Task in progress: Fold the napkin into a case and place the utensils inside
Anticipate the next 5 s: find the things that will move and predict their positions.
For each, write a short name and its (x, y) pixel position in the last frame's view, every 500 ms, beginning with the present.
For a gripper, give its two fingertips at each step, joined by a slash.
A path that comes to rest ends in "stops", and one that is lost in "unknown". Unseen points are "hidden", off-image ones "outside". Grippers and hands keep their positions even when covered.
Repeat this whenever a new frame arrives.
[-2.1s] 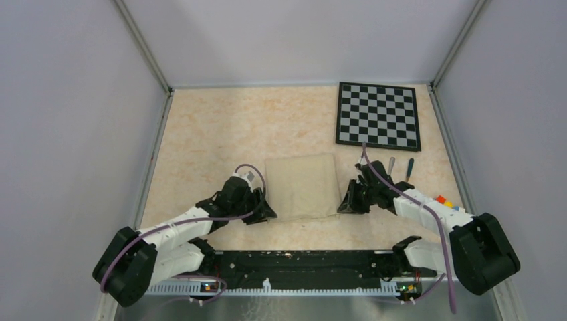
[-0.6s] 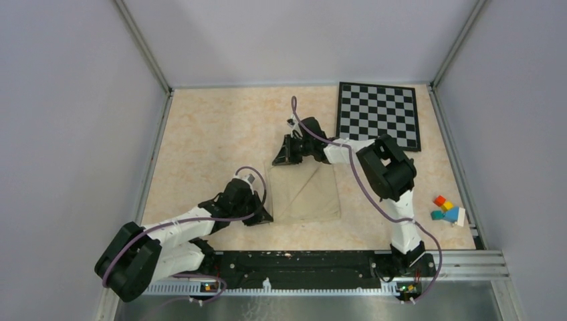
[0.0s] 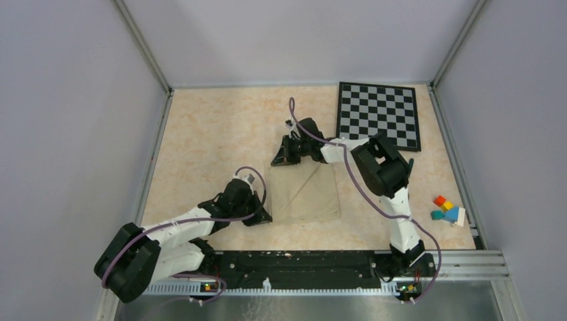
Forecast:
robot's left gripper: (271, 219)/(271, 219) (263, 221)/(268, 219) (266, 219)/(270, 218) (268, 218)/(270, 218) (269, 219)/(269, 219) (269, 219)/(269, 219) (268, 219)/(268, 219) (268, 219)/(268, 219) (268, 219)/(268, 219) (261, 218)/(272, 214) (254, 187)/(266, 182)
robot's right gripper: (272, 165)/(272, 165) (271, 164)/(271, 164) (270, 164)/(270, 164) (269, 165)/(269, 165) (265, 163)/(269, 164) (271, 185)/(281, 183) (283, 187)/(291, 186) (297, 174)/(304, 175) (308, 157)/(315, 159) (304, 157)/(315, 157) (288, 189)/(293, 189)

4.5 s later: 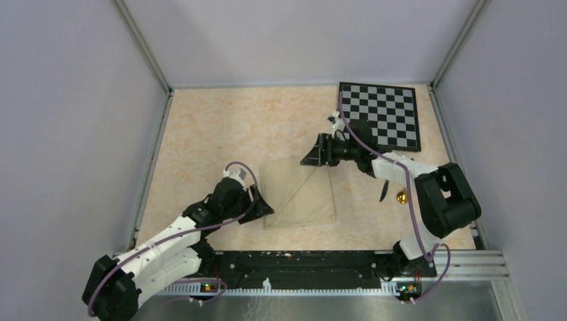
robot's left gripper: (260, 215)/(273, 210) (254, 186)/(266, 182) (263, 183)/(264, 182) (262, 184)/(263, 184) (263, 185)/(264, 184) (241, 180)/(256, 171) (233, 178)/(244, 167) (255, 175)/(262, 172) (259, 173)/(266, 170) stops
robot's right gripper: (302, 162)/(312, 162) (287, 191)/(292, 191) (280, 202)/(283, 203) (260, 212)/(264, 211) (263, 225)/(269, 222) (266, 227)/(276, 218) (277, 227)/(290, 218) (277, 214)/(286, 211) (267, 219)/(276, 216) (266, 226)/(273, 223) (265, 224)/(273, 220)

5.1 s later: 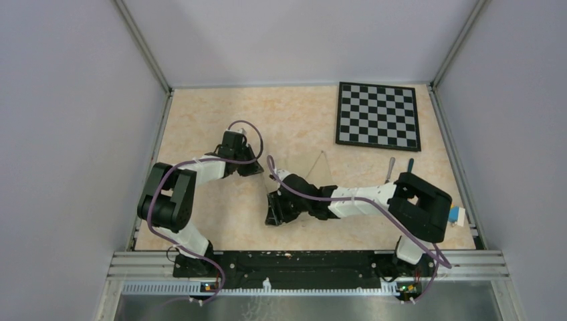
beige cloth napkin: (297, 191) (297, 191) (300, 192) (300, 192) (299, 191) (298, 191) (298, 191) (298, 190) (299, 188) (298, 186) (267, 188)
robot's left gripper: (261, 171)/(262, 170) (261, 170)/(262, 170) (264, 168)/(264, 168) (262, 168)/(264, 168) (235, 162)/(248, 154) (217, 162)/(229, 152) (214, 166)/(227, 156) (217, 172)/(231, 160) (259, 193)/(269, 180) (267, 184)/(271, 178) (232, 165)/(232, 165)
robot's right gripper: (266, 222)/(274, 218) (262, 225)/(270, 221) (269, 234)/(276, 231) (277, 234)/(287, 228) (266, 217)/(279, 213) (264, 218)/(274, 214) (263, 220)/(273, 216) (273, 215)/(273, 215) (282, 217)/(282, 217) (283, 212)/(284, 212) (242, 210)/(242, 209)

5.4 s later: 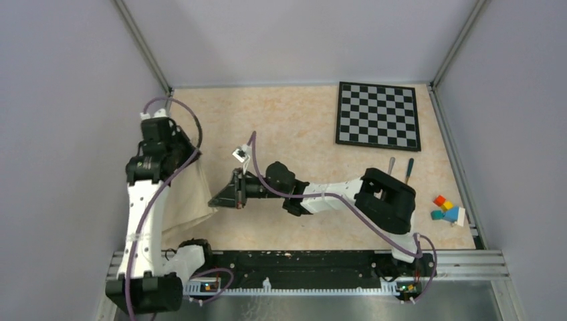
beige cloth napkin: (181, 199) (210, 203) (240, 207) (260, 208) (272, 206) (275, 206) (275, 206) (275, 206) (275, 206) (275, 206) (277, 198)
robot's left gripper: (200, 153)/(200, 153) (258, 173)/(258, 173) (273, 155)/(293, 152) (250, 171)/(271, 168) (248, 173)/(269, 169) (249, 186)/(270, 179) (236, 186)/(256, 177) (235, 186)/(254, 175) (236, 182)/(255, 173) (237, 183)/(256, 174) (238, 176)/(257, 167)
robot's right gripper: (208, 206)/(209, 205) (272, 215)/(272, 215) (296, 223)/(304, 220) (282, 224)/(292, 220) (312, 212)/(313, 212) (302, 191)/(316, 187) (289, 172)/(299, 170) (302, 162)/(302, 162) (293, 167)/(302, 165) (293, 164)/(297, 163) (303, 155)/(303, 155)

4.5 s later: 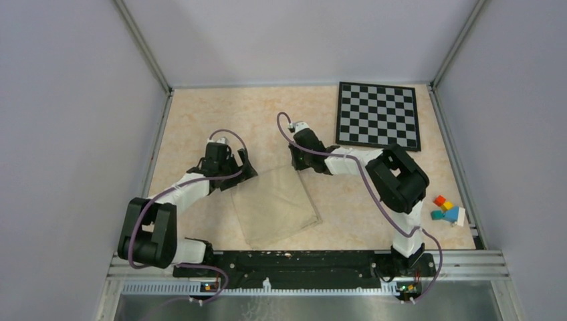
beige cloth napkin: (275, 206) (277, 198) (279, 197) (281, 196) (290, 196) (292, 196) (292, 196) (292, 196) (293, 193) stops
robot's left gripper: (237, 183)/(256, 174) (238, 176)/(257, 167) (242, 167)/(261, 159) (246, 177)/(263, 168) (247, 178)/(264, 170) (219, 185)/(237, 170) (222, 190)/(240, 176) (223, 191)/(240, 177) (228, 192)/(244, 178) (252, 209)/(260, 190) (260, 198)/(264, 188)
robot's right gripper: (294, 163)/(297, 163) (304, 154)/(305, 154) (298, 170)/(305, 168) (312, 208)/(315, 208) (322, 197)/(333, 193) (279, 228)/(293, 209) (279, 237)/(290, 220) (282, 230)/(289, 221) (289, 220)/(290, 220) (295, 216)/(295, 216) (298, 216)/(298, 216)

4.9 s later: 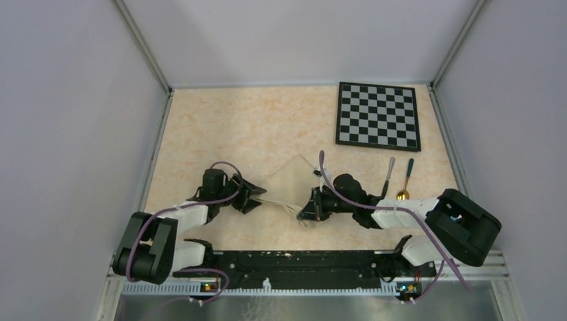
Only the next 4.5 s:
robot's left gripper: (261, 201)/(265, 190) (256, 187)/(256, 187) (264, 177)/(264, 177) (274, 181)/(274, 181) (274, 182)/(274, 182) (274, 182)/(274, 182) (274, 182)/(274, 182) (274, 184)/(275, 183) (264, 183)/(283, 169) (267, 185)/(269, 183)
robot's right gripper: (298, 215)/(298, 215) (296, 222)/(296, 221) (294, 226)/(294, 226) (303, 225)/(305, 224) (294, 211)/(307, 201) (291, 217)/(309, 204) (304, 213)/(312, 207) (310, 215)/(311, 214) stops

